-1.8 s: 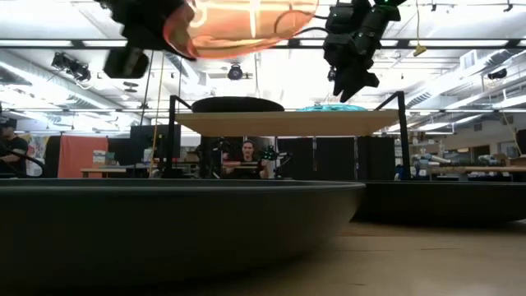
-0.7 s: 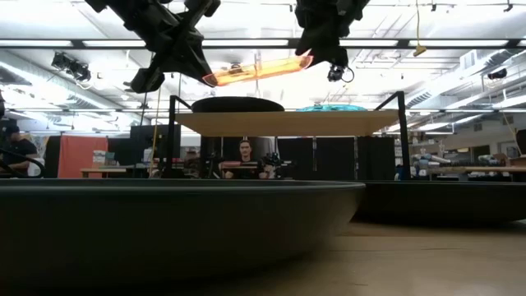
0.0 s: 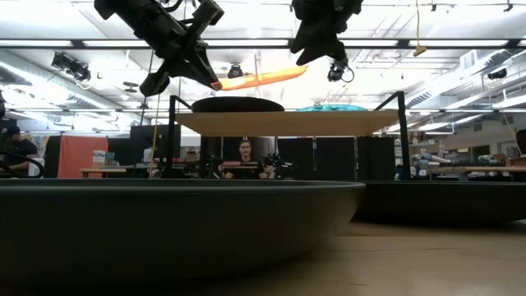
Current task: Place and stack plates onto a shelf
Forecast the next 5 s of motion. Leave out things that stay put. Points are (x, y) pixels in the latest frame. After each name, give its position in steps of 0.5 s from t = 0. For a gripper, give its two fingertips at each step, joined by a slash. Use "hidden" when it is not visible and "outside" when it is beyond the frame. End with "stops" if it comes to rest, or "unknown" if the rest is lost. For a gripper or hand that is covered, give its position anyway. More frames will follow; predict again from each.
translucent orange plate: (260, 78) (266, 71) (270, 62) (270, 64) (273, 67) (286, 75) (312, 83) (325, 91) (332, 99) (332, 104) (331, 109)
robot's left gripper: (220, 88)/(220, 88) (226, 82)/(226, 81) (230, 77)/(230, 77) (229, 78)/(230, 77) (228, 79)/(232, 74) (226, 82)/(234, 71) stops
robot's right gripper: (294, 52)/(299, 64) (293, 51)/(298, 63) (294, 53)/(297, 61) (295, 57)/(296, 59) (295, 57)/(295, 57) (306, 72)/(306, 72) (327, 75)/(327, 76) (339, 85)/(339, 85) (344, 96)/(345, 96) (346, 98)/(347, 100) (343, 96)/(347, 101)

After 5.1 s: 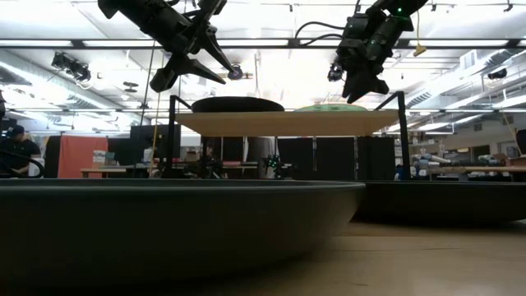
large dark plate: (156, 230) (156, 230) (156, 230) (156, 230) (156, 230) (156, 231) (154, 231) (153, 232) (153, 119) (179, 22) (203, 19)
robot's left gripper: (226, 83)/(234, 72) (226, 76)/(233, 64) (191, 71)/(195, 56) (130, 54)/(137, 33) (63, 140)/(75, 123) (54, 203)/(67, 192) (53, 221)/(63, 213) (56, 213)/(59, 211) (81, 154)/(83, 152) (109, 42)/(111, 39) (176, 31)/(178, 28)
robot's right gripper: (342, 96)/(347, 102) (344, 98)/(350, 104) (344, 98)/(350, 105) (344, 99)/(350, 105) (344, 99)/(350, 105) (344, 99)/(350, 105) (344, 99)/(350, 105) (344, 99)/(350, 105) (342, 97)/(348, 104) (334, 88)/(338, 95) (331, 73)/(333, 84)

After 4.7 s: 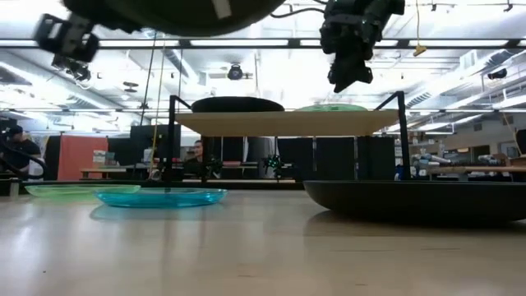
large dark plate: (196, 7) (208, 27) (220, 48) (231, 69) (235, 83) (237, 87) (237, 91) (238, 98) (239, 102) stops
robot's left gripper: (142, 29)/(144, 26) (187, 42)/(188, 40) (196, 71)/(197, 70) (194, 90)/(195, 89) (201, 102)/(202, 101) (200, 103)/(201, 101) (198, 105)/(202, 101) (195, 108)/(205, 98) (200, 102)/(210, 91) (195, 105)/(205, 94) (190, 90)/(199, 79)
robot's right gripper: (332, 82)/(335, 91) (337, 71)/(338, 81) (355, 60)/(355, 70) (356, 56)/(355, 66) stops

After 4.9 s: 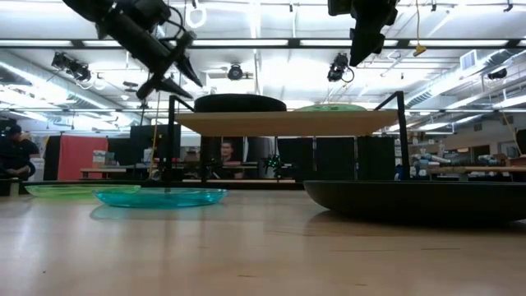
translucent blue plate: (160, 197) (160, 197) (160, 197) (160, 197) (160, 197) (160, 197) (160, 197) (158, 197) (155, 194) (182, 191) (237, 155)
robot's left gripper: (193, 97)/(202, 87) (153, 89)/(164, 76) (114, 95)/(127, 83) (97, 127)/(112, 120) (94, 155)/(108, 154) (97, 199)/(113, 196) (98, 204)/(115, 200) (102, 204)/(115, 200) (108, 202)/(112, 201) (140, 192)/(141, 191) (194, 155)/(194, 155)
robot's right gripper: (354, 55)/(354, 66) (354, 55)/(354, 66) (354, 55)/(353, 66) (353, 55)/(352, 65) (353, 55)/(352, 65) (353, 55)/(352, 65) (352, 54)/(351, 65) (352, 54)/(351, 65) (352, 54)/(351, 65) (350, 54)/(350, 65) (333, 46)/(334, 57)

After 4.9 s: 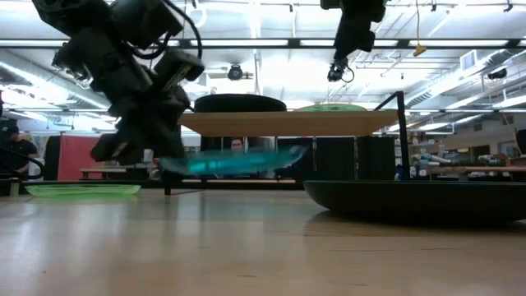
translucent blue plate: (233, 161) (255, 129) (278, 97) (292, 77) (292, 74) (292, 72) (292, 73) (299, 70) (306, 67) (317, 70) (324, 81)
robot's left gripper: (184, 164)/(184, 164) (225, 126)/(225, 126) (246, 105)/(246, 105) (249, 99)/(250, 98) (252, 93)/(252, 92) (251, 93)/(252, 92) (251, 94)/(253, 91) (251, 96)/(256, 85) stops
robot's right gripper: (337, 48)/(338, 59) (322, 39)/(325, 52) (321, 39)/(325, 52) (320, 44)/(325, 55) (320, 46)/(324, 55) (321, 50)/(321, 52) (320, 51)/(320, 51) (320, 55)/(320, 55) (325, 67)/(326, 67) (337, 69)/(337, 69) (350, 79)/(350, 80)

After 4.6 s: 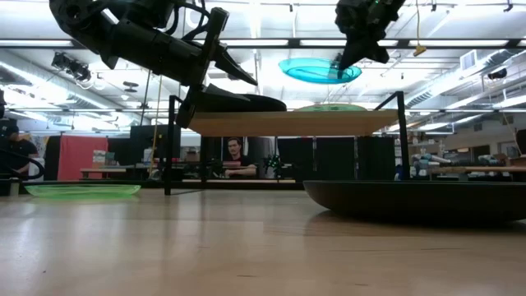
translucent blue plate: (320, 71) (325, 84) (331, 97) (330, 107) stops
large dark plate: (427, 201) (427, 201) (427, 201) (427, 201) (427, 201) (427, 201) (427, 201) (427, 201) (426, 202) (420, 202) (401, 192)
robot's left gripper: (249, 100)/(256, 83) (249, 100)/(256, 84) (249, 100)/(256, 84) (249, 100)/(256, 84) (249, 100)/(256, 84) (249, 111)/(257, 92) (290, 119)/(305, 104) (313, 170)/(331, 163) (302, 198)/(320, 195) (307, 203)/(316, 201) (306, 187)/(311, 186)
robot's right gripper: (340, 68)/(340, 68) (350, 83)/(351, 84) (348, 94)/(348, 95) stops

